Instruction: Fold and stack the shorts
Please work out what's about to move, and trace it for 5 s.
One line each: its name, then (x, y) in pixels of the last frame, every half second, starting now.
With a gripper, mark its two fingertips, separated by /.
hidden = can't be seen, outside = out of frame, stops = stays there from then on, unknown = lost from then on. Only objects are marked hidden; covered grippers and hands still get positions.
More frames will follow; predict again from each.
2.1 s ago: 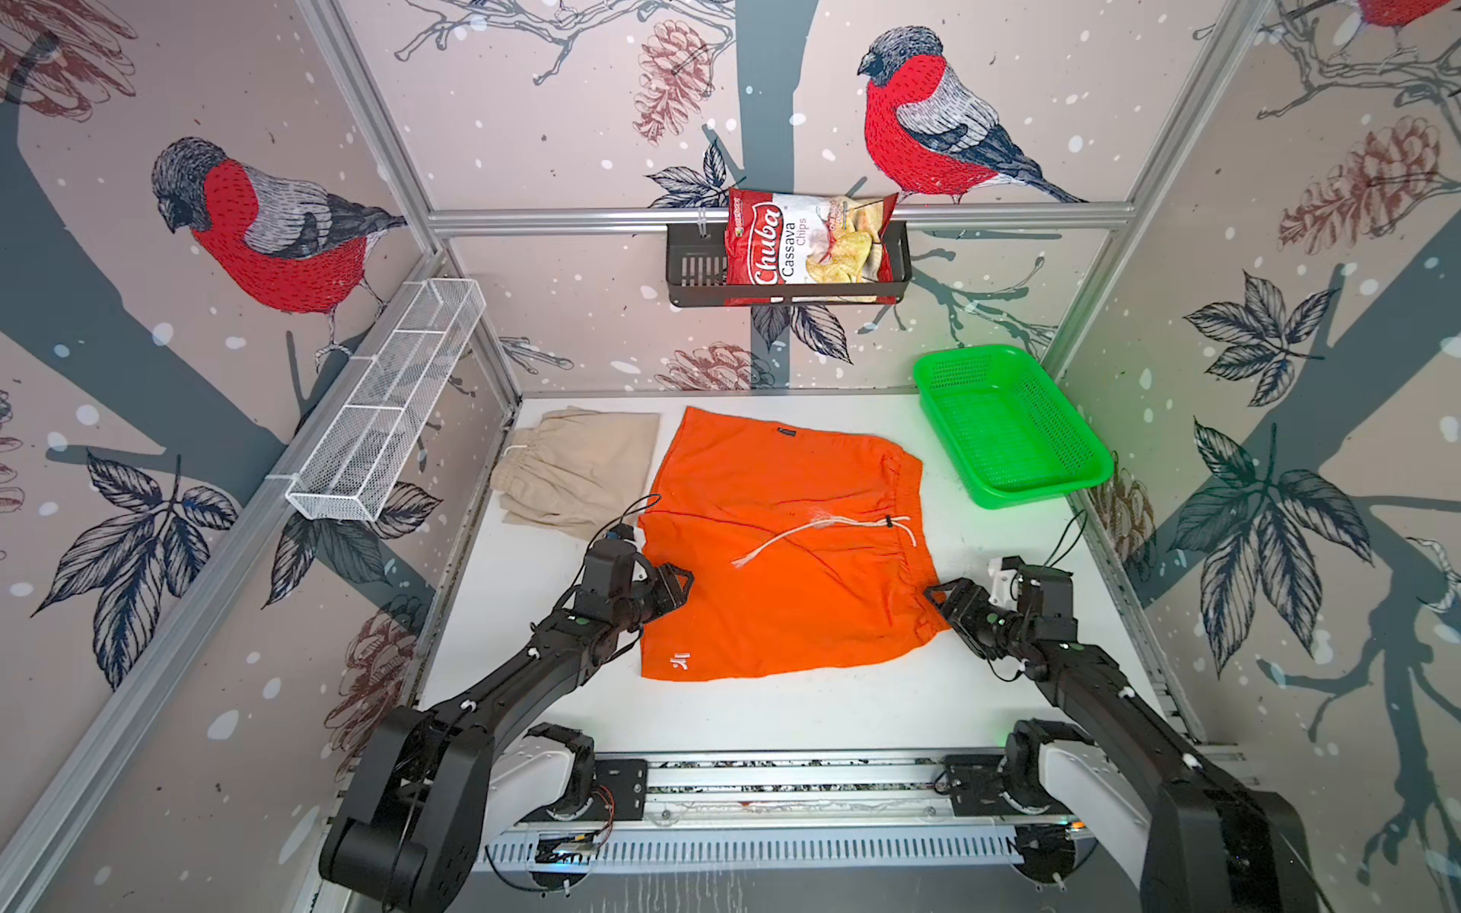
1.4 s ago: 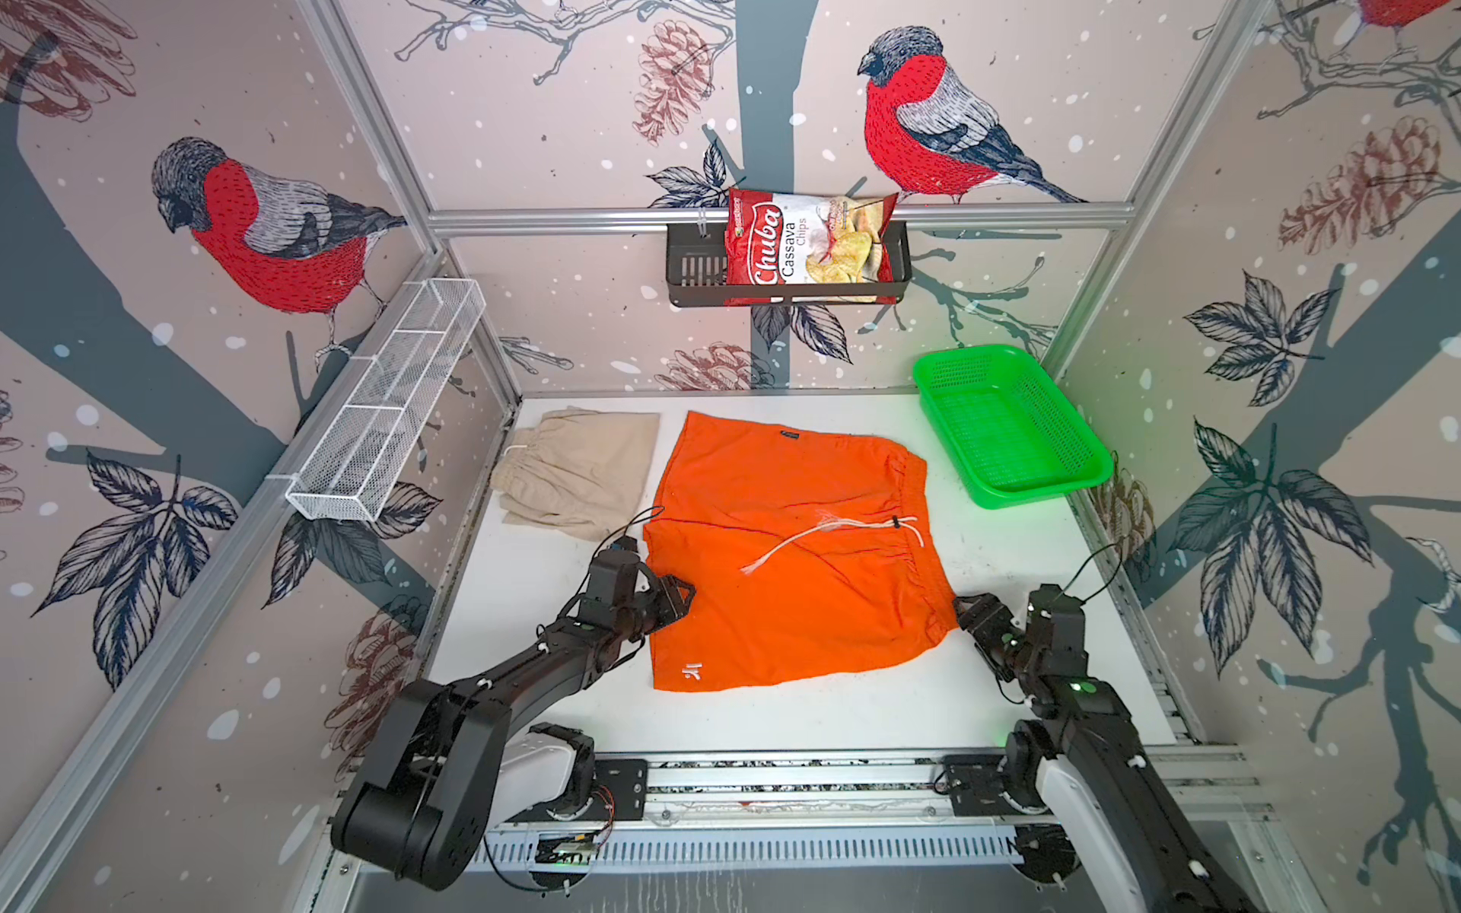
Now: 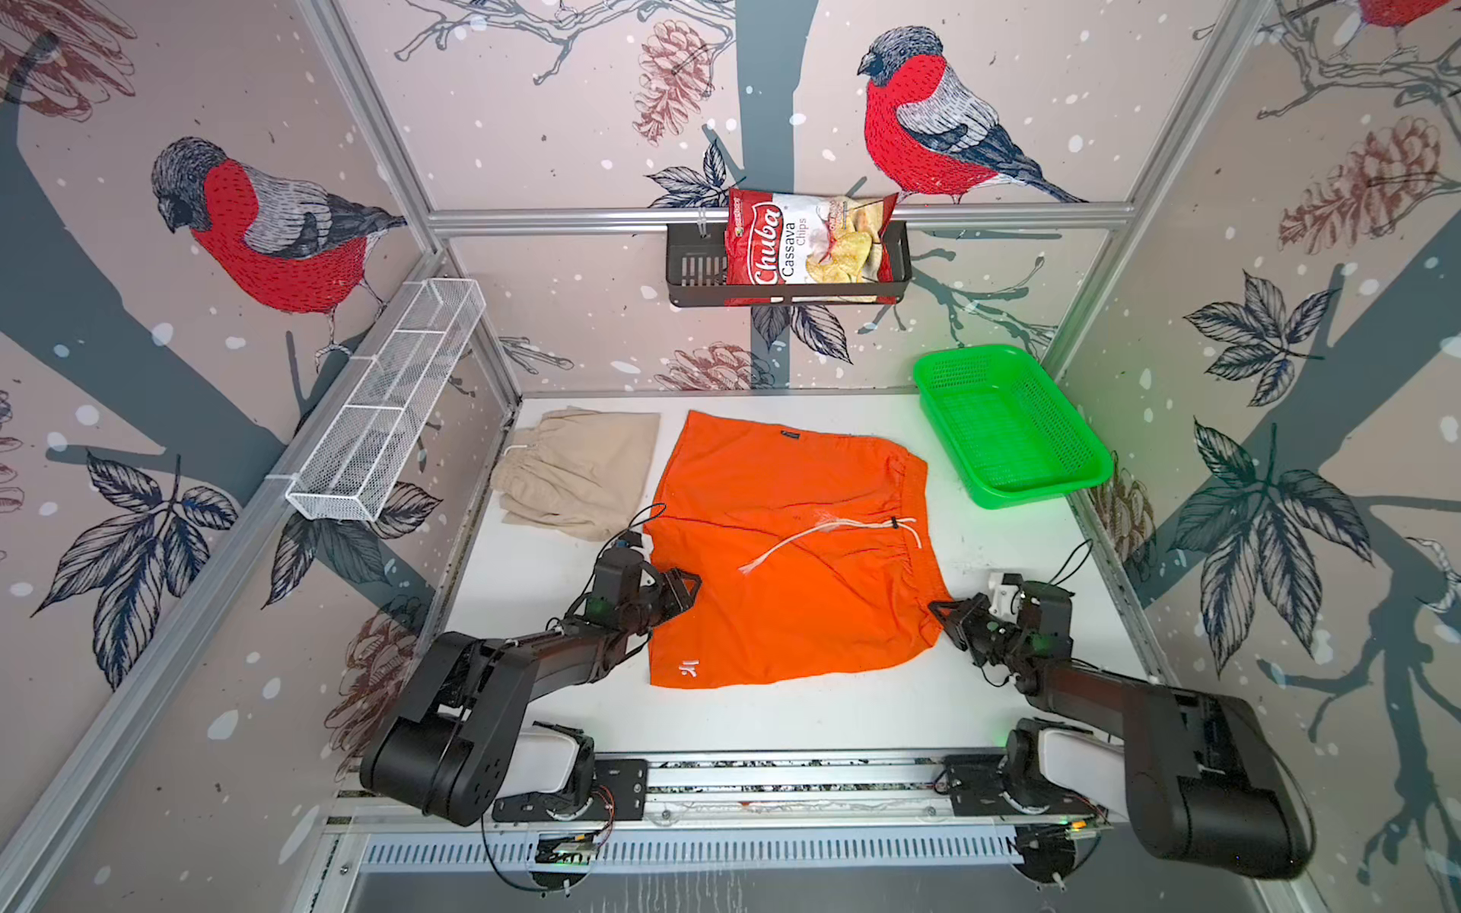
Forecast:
robot's left gripper: (679, 592)/(698, 582) (670, 587)/(692, 575) (654, 596)/(679, 577) (644, 655)/(663, 628) (635, 693)/(652, 666) (638, 679)/(643, 671) (631, 673)/(631, 672) (612, 628)/(612, 627) (601, 616)/(602, 615) (605, 578)/(605, 578) (620, 495)/(620, 495)

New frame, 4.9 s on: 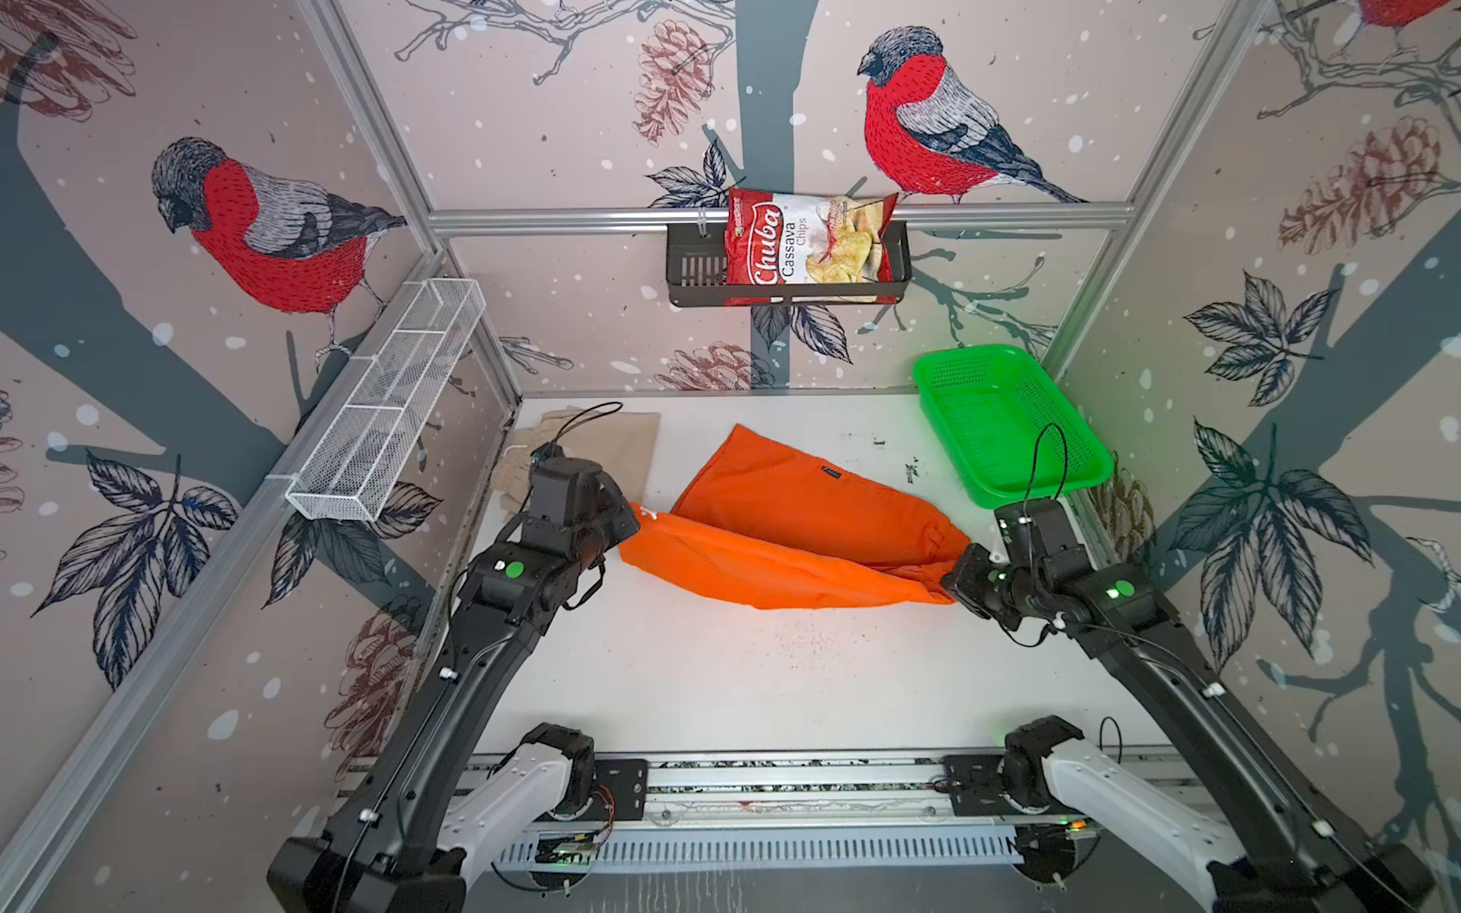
robot's left gripper: (616, 506)/(616, 506) (633, 455)/(634, 455) (638, 424)/(639, 423) (637, 426)/(638, 426) (654, 427)/(655, 426) (667, 422)/(668, 422) (682, 410)/(682, 410) (698, 413)/(699, 412) (708, 433)/(709, 433) (717, 445)/(718, 445) (729, 444)/(742, 437)
robot's right gripper: (943, 580)/(946, 582) (946, 599)/(948, 600) (950, 590)/(953, 591) (949, 597)/(951, 599) (947, 599)/(949, 601) (947, 590)/(950, 592) (948, 575)/(951, 576) (950, 564)/(953, 566) (950, 564)/(952, 565) (948, 563)/(950, 565) (955, 520)/(967, 533)

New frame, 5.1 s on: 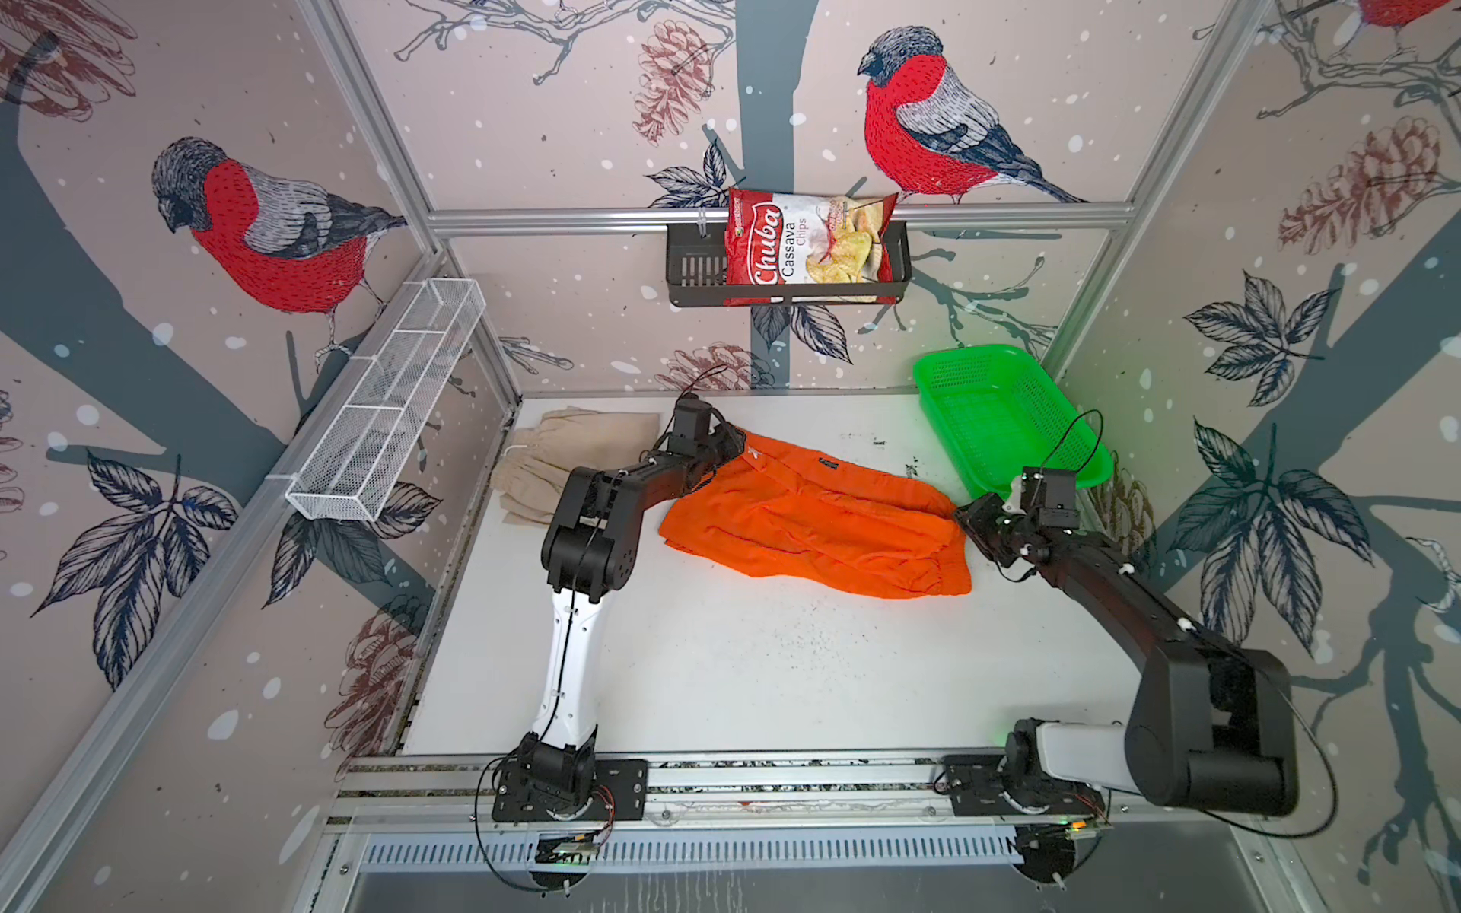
orange shorts: (810, 518) (810, 518) (810, 518) (814, 518) (820, 516) (828, 511) (825, 509) (817, 527) (808, 558) (802, 564) (797, 563)
robot's left gripper: (732, 443)/(746, 434) (730, 419)/(745, 407) (732, 414)/(746, 406) (741, 501)/(753, 497) (736, 517)/(747, 513) (732, 518)/(744, 514) (728, 509)/(741, 505) (705, 541)/(713, 536) (668, 583)/(679, 577) (694, 523)/(706, 519) (701, 503)/(712, 499)
robot's right gripper: (955, 512)/(968, 527) (962, 493)/(979, 513) (908, 482)/(931, 495) (815, 493)/(837, 498) (789, 492)/(810, 496) (831, 444)/(849, 451) (857, 489)/(876, 495) (889, 551)/(909, 562) (884, 587)/(905, 596) (864, 543)/(884, 549) (857, 577)/(878, 585)

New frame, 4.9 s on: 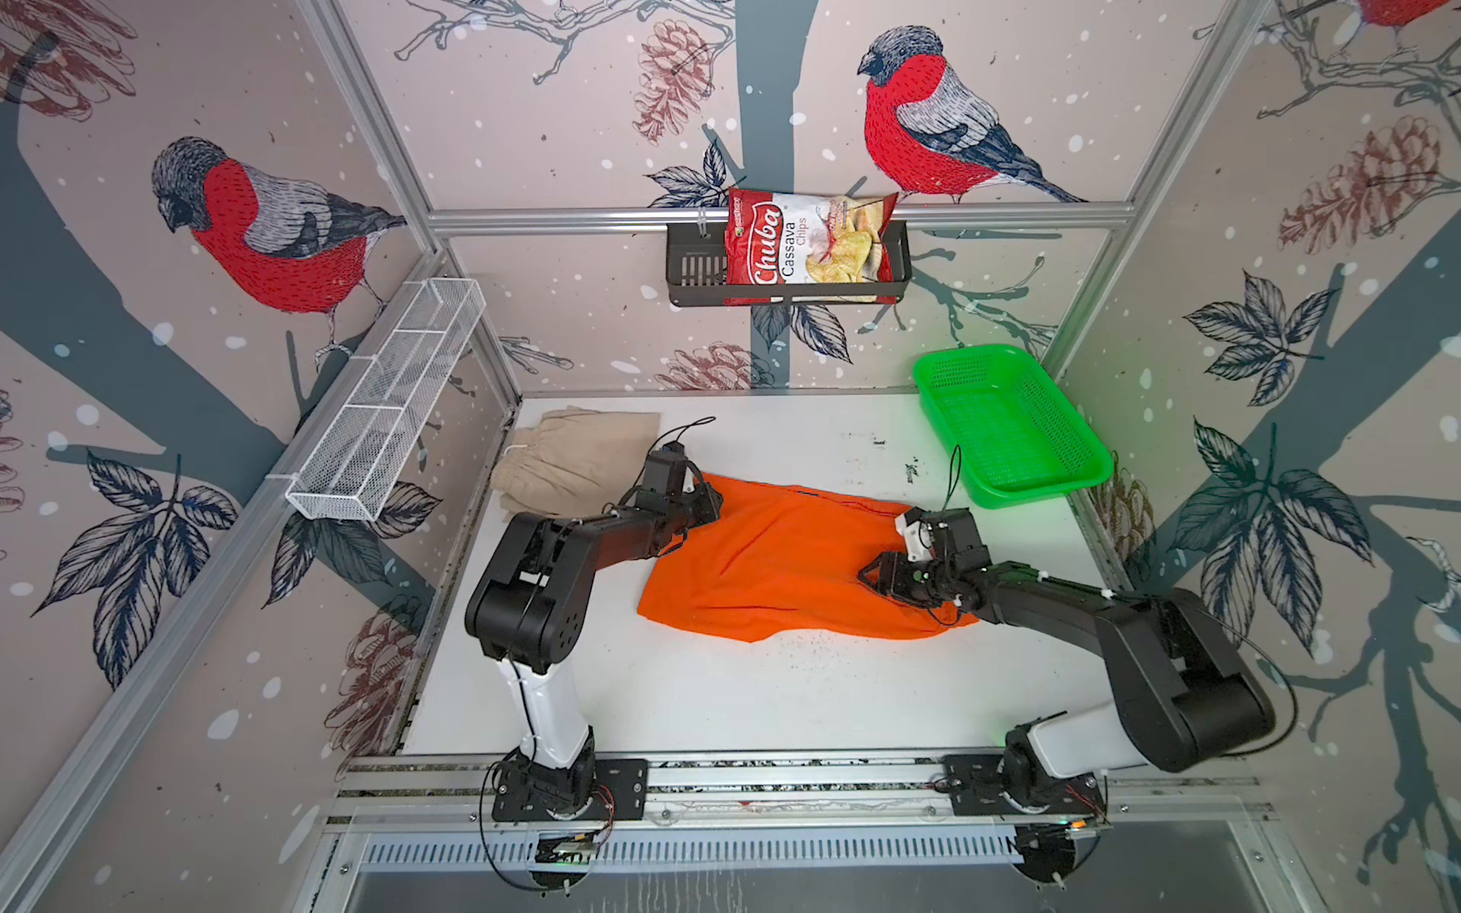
robot's left gripper: (711, 501)/(722, 498) (694, 497)/(704, 493) (679, 477)/(695, 471) (742, 473)/(772, 478) (865, 551)/(883, 580) (935, 603)/(942, 648) (931, 617)/(936, 635) (911, 611)/(913, 615) (905, 606)/(907, 610) (889, 582)/(908, 616) (818, 546)/(849, 570)
robot's right gripper: (859, 576)/(880, 583) (846, 593)/(866, 598) (847, 579)/(868, 586) (912, 500)/(932, 510) (990, 539)/(1005, 560) (994, 556)/(1007, 579) (982, 566)/(995, 592) (943, 573)/(953, 606) (921, 571)/(927, 606) (912, 574)/(916, 601) (921, 572)/(924, 578)

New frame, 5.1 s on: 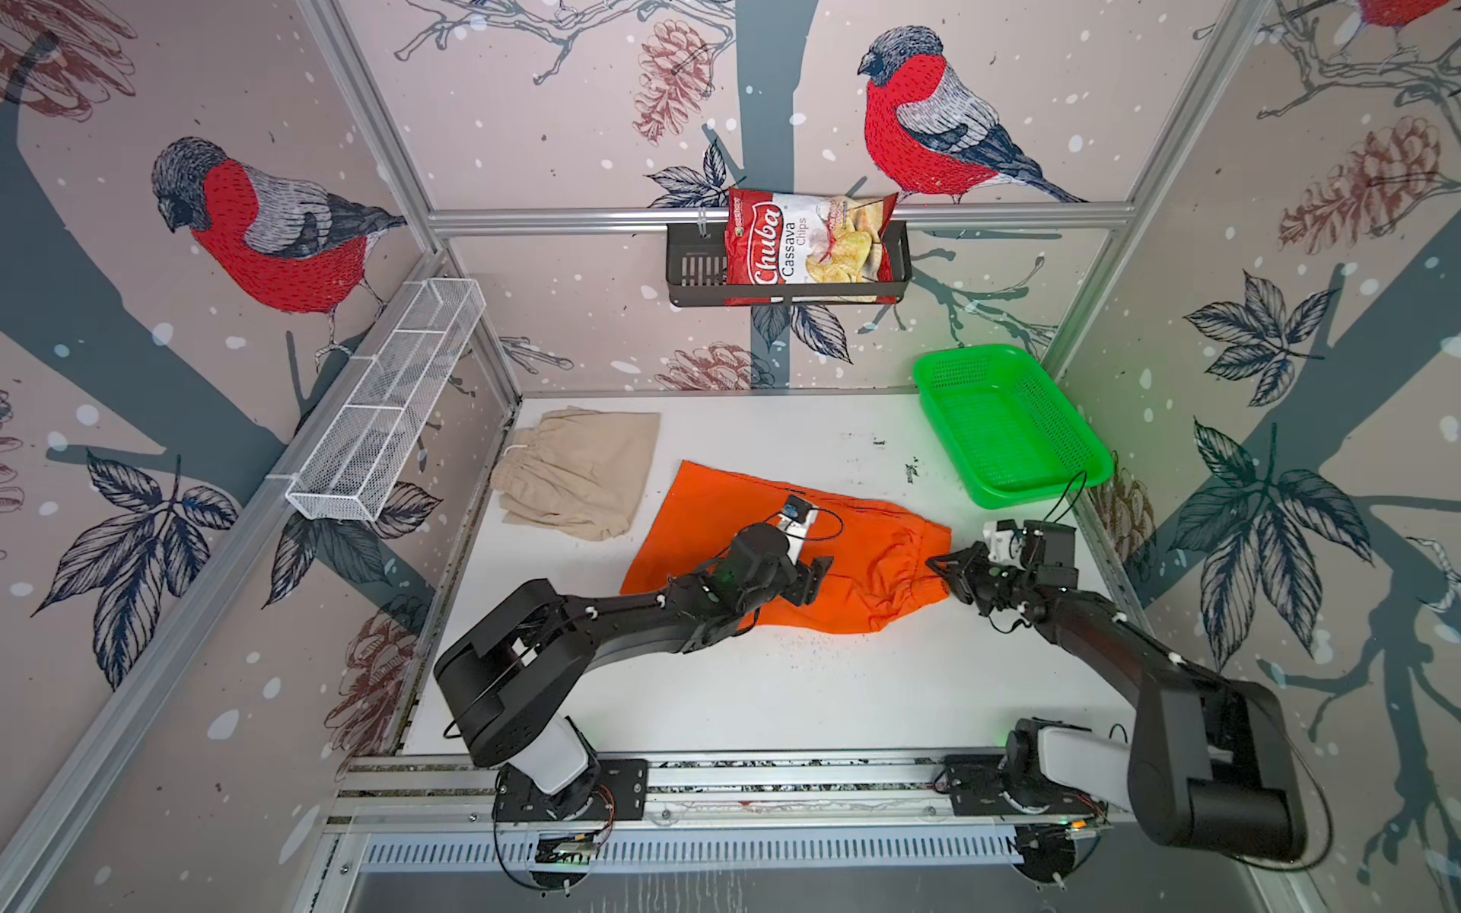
orange shorts: (785, 555) (824, 530) (832, 511) (811, 506) (797, 511) (789, 515) stops
robot's left gripper: (797, 539)/(830, 559) (706, 541)/(739, 540) (715, 555)/(740, 551) (733, 551)/(747, 549) (736, 550)/(750, 548) (738, 548)/(752, 546) (699, 554)/(721, 546) (688, 548)/(710, 531) (704, 551)/(721, 532) (732, 536)/(747, 521) (741, 519)/(744, 517)
robot's right gripper: (928, 562)/(930, 566) (961, 493)/(965, 496) (924, 443)/(930, 445) (855, 438)/(860, 440) (802, 453)/(807, 454) (773, 464)/(779, 465) (758, 482)/(769, 485) (747, 472)/(769, 479) (770, 514)/(776, 516) stops

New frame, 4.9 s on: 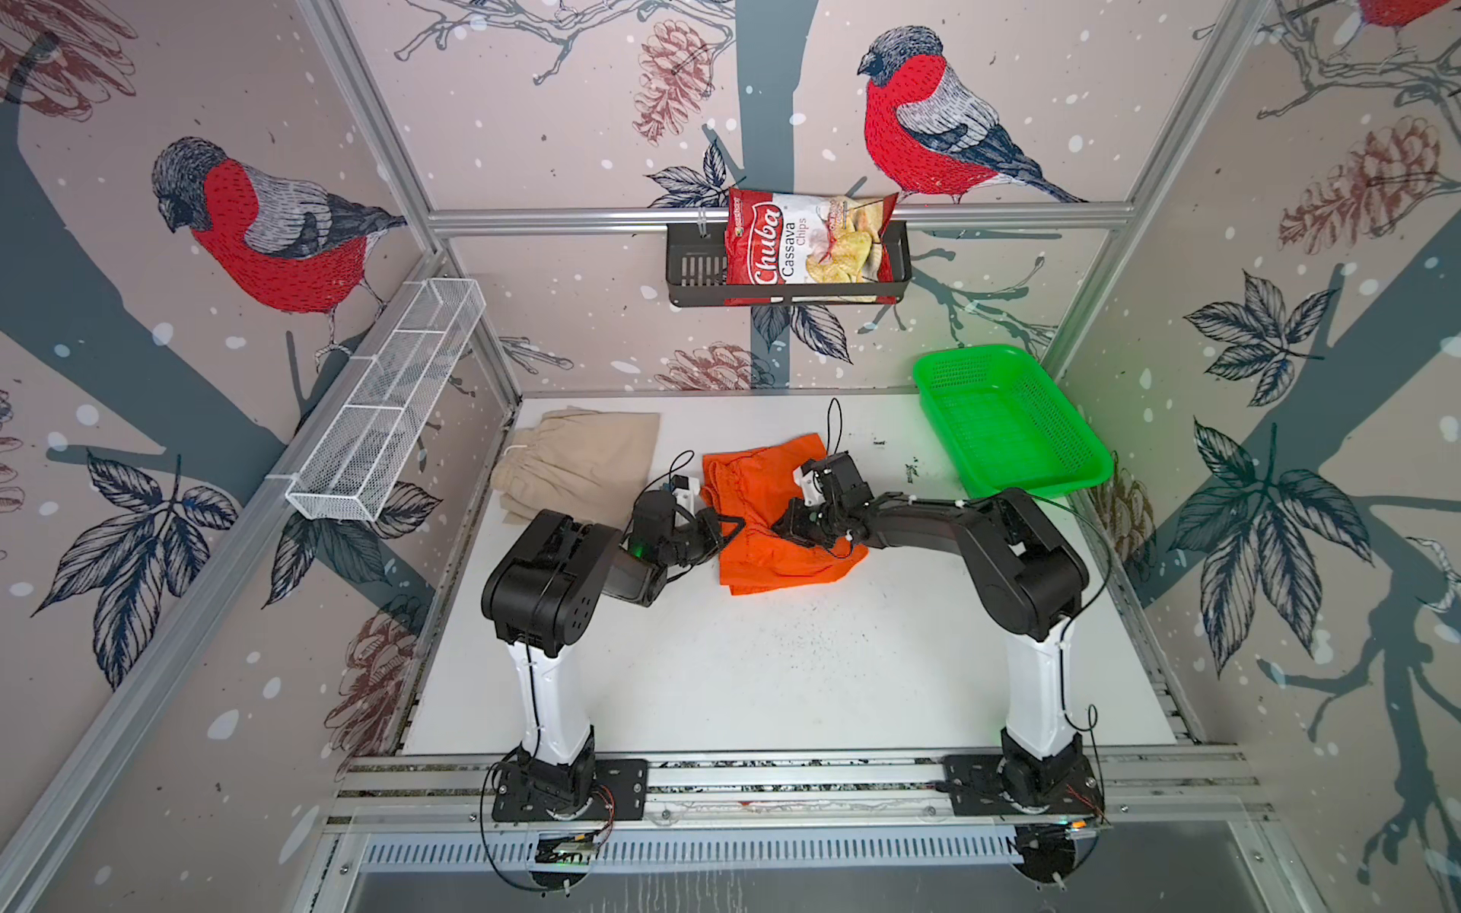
robot's left gripper: (743, 523)/(743, 523) (729, 504)/(732, 503) (725, 542)/(731, 540) (702, 546)/(723, 539) (708, 538)/(725, 533) (699, 534)/(724, 527) (694, 545)/(725, 534) (706, 556)/(736, 543) (713, 556)/(741, 543) (727, 552)/(749, 541) (740, 537)/(743, 535)
robot's right gripper: (770, 529)/(773, 529) (812, 508)/(830, 516) (838, 509)/(861, 519) (833, 504)/(854, 512) (797, 500)/(811, 506) (812, 508)/(812, 508) (835, 515)/(836, 516) (840, 495)/(861, 499) (773, 526)/(779, 526) (755, 536)/(756, 536) (758, 534)/(764, 535)

